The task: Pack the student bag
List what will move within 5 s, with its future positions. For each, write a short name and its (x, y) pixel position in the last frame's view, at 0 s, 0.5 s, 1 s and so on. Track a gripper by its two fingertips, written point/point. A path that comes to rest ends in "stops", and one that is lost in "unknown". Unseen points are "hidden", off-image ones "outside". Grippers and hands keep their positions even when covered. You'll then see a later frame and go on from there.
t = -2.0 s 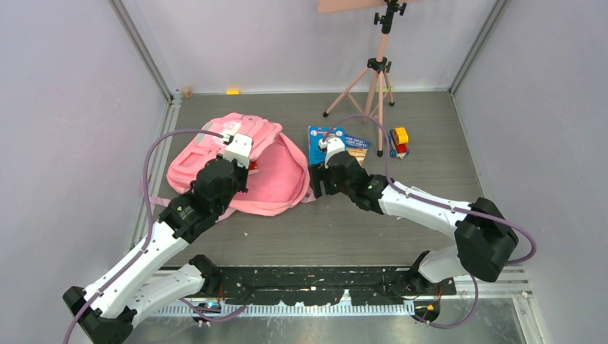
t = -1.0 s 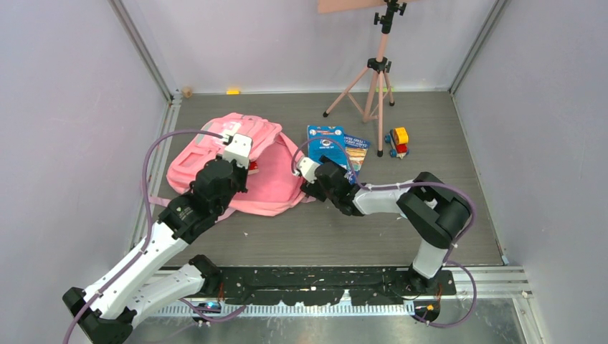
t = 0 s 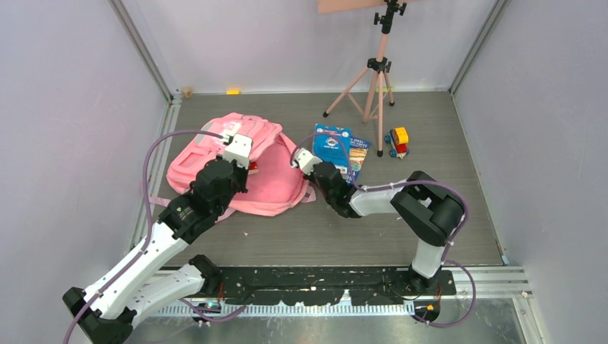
light blue book with yellow spine: (332, 147) (333, 143) (321, 171) (298, 178) (275, 169) (267, 169) (260, 168) (265, 179) (260, 176) (260, 163) (254, 162)
robot's right gripper: (319, 164)/(322, 161) (335, 149)/(341, 147) (323, 166)/(328, 165) (292, 167)/(296, 169) (281, 156)/(284, 158) (271, 153)/(273, 155) (264, 153)/(265, 156) (282, 169)/(284, 172) (270, 163)/(272, 166) (272, 142)/(273, 145) (264, 136)/(266, 140)

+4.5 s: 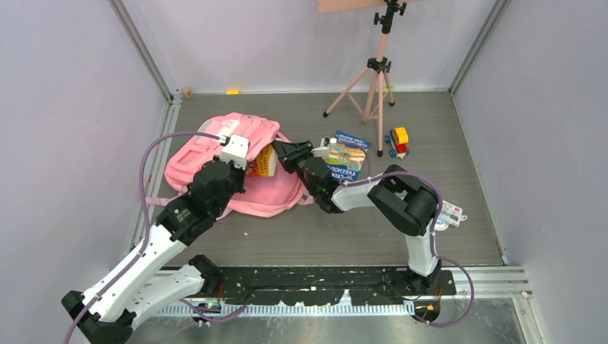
light blue book with yellow spine: (260, 162) (253, 162) (246, 163) (244, 166) (241, 168) (241, 168) (241, 168) (241, 168) (241, 168) hidden hidden
dark blue Treehouse book: (346, 159) (346, 159) (346, 159) (346, 159) (346, 159) (345, 159) (345, 160) (346, 161) (349, 162) (349, 167) (337, 169)
robot's left gripper: (242, 164)/(243, 164) (242, 164)/(242, 164) (242, 164)/(242, 164) (242, 164)/(242, 164) (241, 164)/(242, 164) (241, 164)/(242, 164) (241, 164)/(242, 164) (241, 164)/(242, 164) (241, 164)/(242, 164) (248, 165)/(261, 170) (287, 159)/(307, 160)
robot's right gripper: (273, 141)/(274, 144) (262, 137)/(264, 140) (253, 146)/(256, 148) (254, 152)/(270, 156) (275, 146)/(298, 147) (334, 154)/(363, 154) (319, 153)/(345, 152) (322, 166)/(345, 165) (331, 168)/(335, 168) (337, 171)/(338, 171) (339, 173)/(342, 173)

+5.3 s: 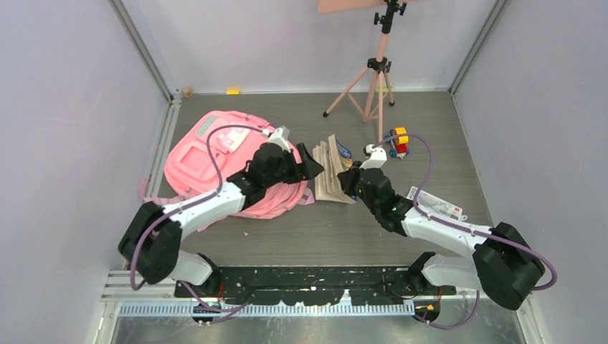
dark blue Treehouse book: (335, 170) (333, 170) (333, 171) (335, 172) (345, 175) (345, 173) (344, 172) (344, 170) (344, 171) (345, 172) (357, 176)
robot's left gripper: (305, 171)/(323, 167) (324, 170)/(339, 163) (327, 167)/(342, 160) (330, 168)/(338, 164) (331, 172)/(333, 170) (332, 175)/(334, 174) (330, 177)/(332, 176) (326, 167)/(328, 167) (324, 166)/(325, 167) (318, 164)/(324, 168) (277, 180)/(297, 190)
robot's right gripper: (340, 175)/(342, 175) (339, 175)/(341, 175) (338, 175)/(340, 175) (334, 178)/(336, 178) (333, 172)/(356, 168) (358, 166)/(381, 171) (361, 172)/(374, 181) (355, 163)/(361, 168) (343, 158)/(341, 158) (341, 161)/(341, 161) (365, 161)/(370, 162)

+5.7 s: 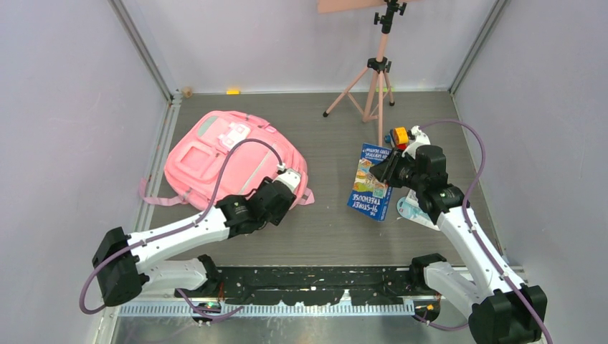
dark blue Treehouse book: (373, 181) (373, 181) (373, 182) (373, 184) (358, 178) (305, 181) (277, 169) (262, 167) (254, 167) (253, 170) (260, 175)
robot's left gripper: (266, 200)/(279, 209) (264, 202)/(275, 210) (258, 195)/(270, 203) (261, 191)/(266, 194) (247, 170)/(248, 170) (238, 165)/(239, 166) (239, 167)/(240, 167) (240, 167)/(241, 168) (243, 169)/(244, 169) stops
robot's right gripper: (371, 170)/(377, 171) (371, 170)/(377, 171) (372, 171)/(378, 171) (372, 172)/(378, 173) (361, 166)/(365, 168) (304, 169)/(307, 173) (275, 156)/(278, 161) (259, 152)/(262, 156) (242, 149)/(245, 152) (250, 153)/(264, 160) (259, 162)/(274, 168)

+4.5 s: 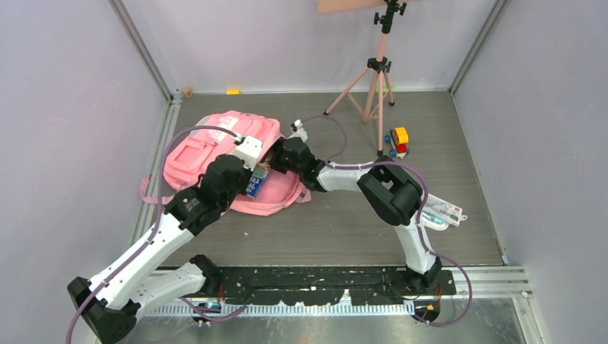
pink backpack: (236, 163) (236, 163) (236, 163) (236, 163) (236, 163) (240, 164) (255, 169) (265, 175) stops
dark blue Treehouse book: (253, 170) (259, 175) (245, 169) (260, 177) (263, 178) (264, 179) hidden hidden hidden hidden hidden
robot's left gripper: (243, 169)/(244, 170) (244, 170)/(245, 171) (245, 170)/(246, 170) (247, 171)/(248, 172) (249, 173)/(250, 173) (268, 182)/(269, 183) (317, 191)/(318, 191) (300, 172)/(325, 187) (206, 185)/(234, 175) (205, 211)/(231, 197) (215, 223)/(235, 209)
robot's right gripper: (251, 154)/(266, 161) (259, 162)/(274, 168) (241, 151)/(259, 156) (262, 165)/(285, 166) (270, 169)/(292, 170) (298, 171)/(323, 171) (337, 173)/(364, 175) (333, 188)/(357, 183) (271, 240)/(288, 224) (258, 238)/(273, 227) (259, 228)/(269, 221)

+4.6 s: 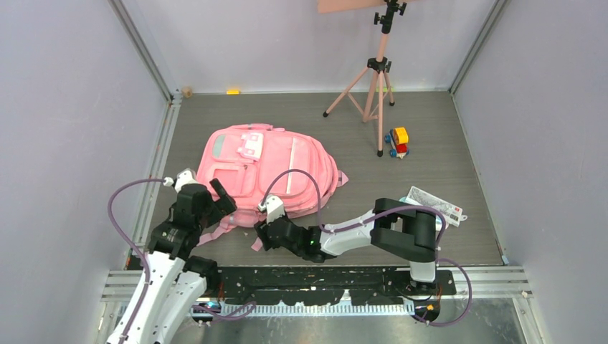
pink backpack: (267, 174) (267, 174) (267, 174) (267, 174) (267, 173) (267, 173) (267, 171) (267, 168) (273, 157) (279, 151) (280, 150)
robot's left gripper: (208, 215)/(233, 200) (219, 224)/(235, 211) (228, 216)/(229, 216) (228, 212)/(229, 212) (229, 208)/(230, 208) (230, 206)/(230, 206) (227, 204)/(228, 204) (224, 198)/(225, 198) (223, 174)/(224, 174) (219, 159)/(235, 153) (244, 182)/(259, 175)
robot's right gripper: (259, 233)/(272, 224) (258, 227)/(267, 220) (261, 222)/(262, 222) (263, 222)/(264, 221) (264, 224)/(265, 223) (261, 223)/(264, 220) (270, 220)/(270, 220) (287, 218)/(288, 217) (308, 212)/(308, 212) (305, 215)/(305, 214) (300, 214)/(300, 213)

